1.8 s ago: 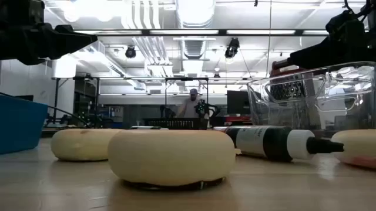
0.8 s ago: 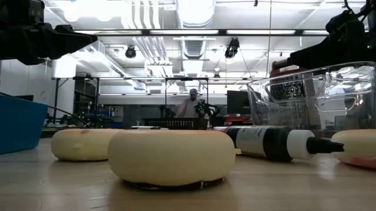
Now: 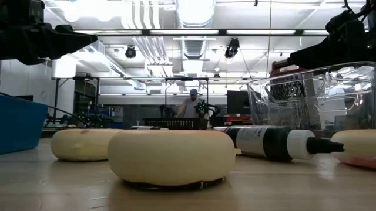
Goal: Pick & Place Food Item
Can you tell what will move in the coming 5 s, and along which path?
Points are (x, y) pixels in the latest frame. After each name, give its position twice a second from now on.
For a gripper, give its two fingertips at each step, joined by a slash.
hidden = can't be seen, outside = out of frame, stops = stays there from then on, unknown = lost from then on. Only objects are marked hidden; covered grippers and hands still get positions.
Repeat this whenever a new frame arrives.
robot's right gripper: (290, 57)/(287, 61) (290, 57)/(287, 61) (290, 58)/(287, 60) (290, 51)/(287, 57) (294, 24)/(290, 30) (281, 14)/(277, 22) outside/(256, 6) (266, 29)/(268, 39) (279, 26)/(285, 32) (353, 0)/(368, 9) outside

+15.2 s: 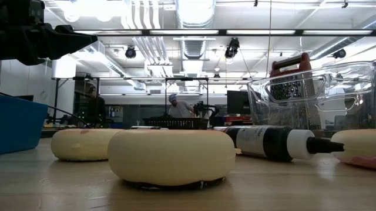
red squeeze bottle: hidden hidden hidden (335, 19) (328, 35) (338, 61) (345, 82) (355, 88) (363, 97) (356, 107) (361, 111)
robot's right gripper: outside outside outside outside (323, 15)/(333, 19) (333, 40)/(343, 44) (334, 59)/(345, 62) (348, 65)/(360, 65) (357, 73)/(370, 74) (351, 85)/(364, 85) (356, 91)/(370, 89)

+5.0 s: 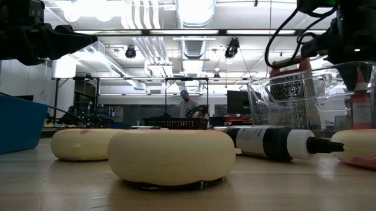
red squeeze bottle: (361, 111) (359, 114) (357, 116) (358, 116) (358, 116) (358, 116) (358, 116) (358, 116) (359, 116) (363, 116) (368, 116)
clear plastic bin: (322, 105) (322, 105) (322, 105) (322, 105) (322, 105) (322, 105) (322, 105) (322, 105) (323, 105) (328, 105) (333, 105)
robot's right gripper: (356, 91)/(370, 89) (351, 95)/(366, 94) (349, 97)/(366, 96) (345, 97)/(368, 96) (343, 89)/(363, 87) (291, 57)/(304, 62) (260, 68)/(259, 65) (237, 75)/(234, 74) (241, 86)/(234, 87) (240, 99)/(234, 99) (241, 118)/(235, 117)

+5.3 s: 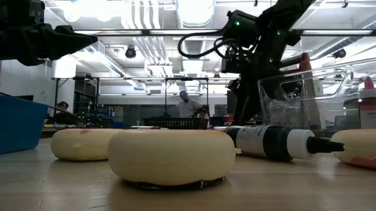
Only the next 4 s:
robot's right gripper: (242, 123)/(236, 122) (240, 115)/(230, 113) (245, 125)/(233, 123) (246, 126)/(235, 128) (248, 122)/(236, 125) (252, 130)/(240, 133) (250, 131)/(241, 134) (253, 137)/(243, 139) (250, 140)/(244, 141)

